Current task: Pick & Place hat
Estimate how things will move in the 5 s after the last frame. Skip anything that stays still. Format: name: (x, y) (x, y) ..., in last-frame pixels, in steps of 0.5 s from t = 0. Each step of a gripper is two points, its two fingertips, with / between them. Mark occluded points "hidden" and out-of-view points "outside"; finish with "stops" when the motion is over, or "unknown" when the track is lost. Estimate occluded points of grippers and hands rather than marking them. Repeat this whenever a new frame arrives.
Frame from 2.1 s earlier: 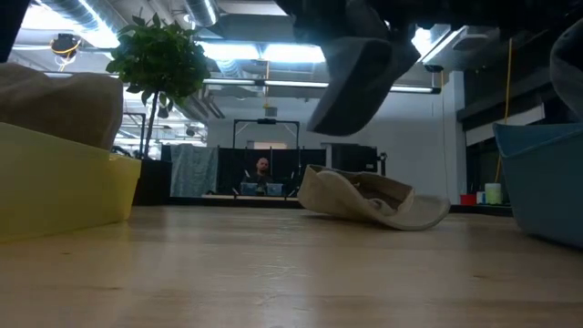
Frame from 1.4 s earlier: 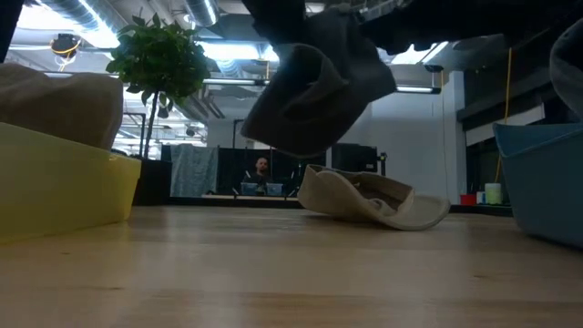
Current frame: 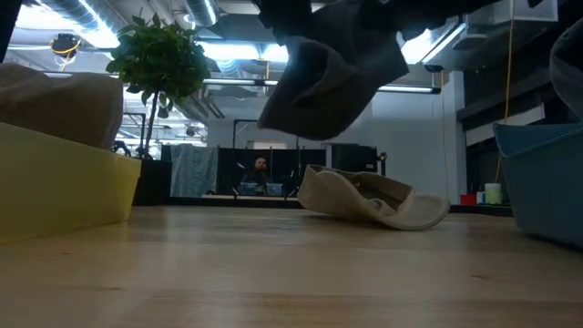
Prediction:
dark gray baseball cap: (334, 69) (372, 87) (382, 78) (406, 63) (438, 40) (466, 26) (535, 60) (560, 62) (574, 59) hidden hidden
robot's left gripper: (322, 61)/(322, 59) (324, 60)/(324, 50) (311, 70)/(313, 65) (296, 74)/(299, 73) (303, 67)/(304, 68) (308, 23)/(309, 23) (264, 16)/(264, 16) (264, 17)/(264, 16) (266, 10)/(266, 10) outside (269, 1)/(269, 1)
robot's right gripper: (362, 23)/(362, 23) (365, 31)/(365, 31) (379, 19)/(379, 19) (395, 12)/(395, 12) outside outside outside outside outside outside outside

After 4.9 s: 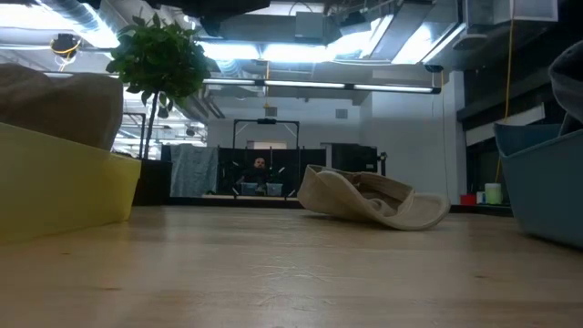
dark gray baseball cap: hidden hidden hidden hidden hidden hidden hidden (569, 80) (564, 81) (558, 90) (554, 128)
robot's left gripper: (269, 0)/outside (269, 2)/(269, 1) (269, 2)/(269, 2) (269, 2)/(269, 2) (267, 11)/(267, 11) stops

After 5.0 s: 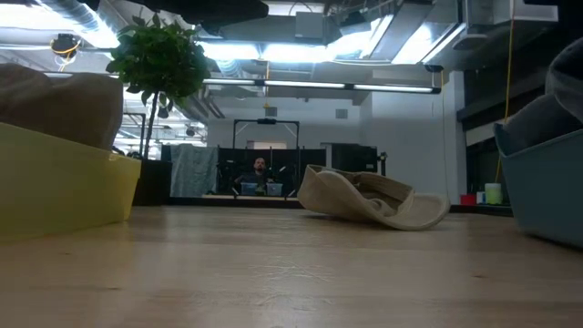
beige baseball cap: (370, 198) (370, 198) (370, 198) (370, 198) (370, 198) (369, 197) (369, 196) (368, 195) (372, 149) (375, 103) (352, 76)
robot's left gripper: (267, 11)/(267, 11) (267, 11)/(267, 11) (267, 10)/(267, 10) (267, 11)/(267, 11) (261, 30)/(261, 30) (257, 41)/(257, 41) (254, 47)/(254, 47) (254, 47)/(254, 46) (255, 44)/(255, 44) (257, 31)/(257, 31) (257, 29)/(257, 29)
robot's right gripper: outside outside outside (448, 31)/(423, 48) (332, 84)/(344, 89) (322, 163)/(338, 163) (320, 186)/(336, 183) (350, 185)/(351, 184) (348, 122)/(348, 122) (365, 72)/(365, 72) (357, 62)/(358, 63)

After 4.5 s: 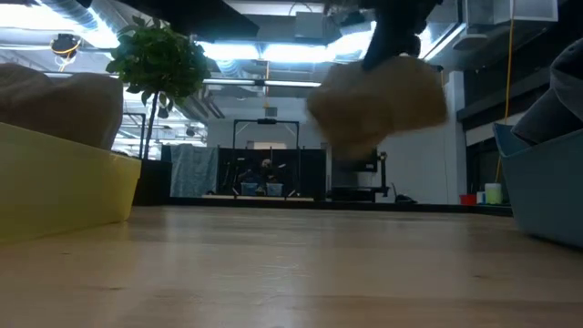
beige baseball cap: (375, 103) (352, 76) (328, 49) (318, 31) (313, 25) (308, 37) (293, 113) (262, 107) (256, 105) (258, 109) (262, 92)
robot's left gripper: (257, 31)/(257, 31) (257, 29)/(257, 29) (260, 33)/(260, 32) (254, 27)/(258, 40) (262, 24)/(266, 35) (263, 29)/(265, 33) (264, 45)/(264, 45) (249, 48)/(249, 47) (259, 46)/(259, 46) (261, 38)/(261, 37) (268, 23)/(268, 21)
robot's right gripper: (365, 72)/(365, 72) (357, 62)/(358, 63) (336, 11)/(336, 12) outside outside outside outside outside (318, 11)/(316, 18) (284, 41)/(282, 52) (273, 64)/(273, 72)

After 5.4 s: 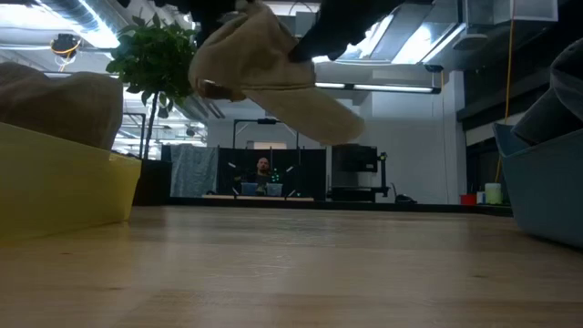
beige baseball cap: (270, 75) (282, 58) (292, 56) (295, 62) (296, 63) (297, 63) (292, 66) (269, 71) (259, 70) (255, 66) (259, 90)
robot's left gripper: (254, 2)/(254, 0) outside outside (270, 0)/(259, 19) outside/(264, 7) outside/(287, 20) (289, 12)/(288, 13) outside outside outside outside
robot's right gripper: (291, 62)/(291, 62) (318, 40)/(318, 40) (322, 38)/(322, 38) (316, 48)/(316, 49) (314, 53)/(314, 53) (314, 49)/(314, 50) (317, 48)/(317, 49) (316, 34)/(311, 49) outside/(274, 11) (263, 3)/(260, 13) (271, 49)/(271, 49)

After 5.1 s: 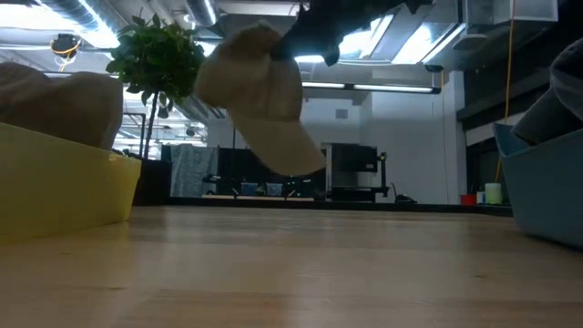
beige baseball cap: (260, 97) (255, 75) (252, 75) (250, 76) (230, 63) (204, 44) (191, 28) (188, 15) (202, 19) (191, 13) (169, 3)
robot's left gripper: outside (241, 20)/(245, 16) (243, 28)/(250, 26) (247, 43)/(253, 44) (242, 21)/(242, 21) outside outside outside outside outside outside
robot's right gripper: (272, 53)/(272, 54) (268, 43)/(269, 43) (268, 40)/(268, 41) (263, 32)/(264, 32) (266, 27)/(266, 31) (288, 9)/(284, 27) outside outside outside outside outside

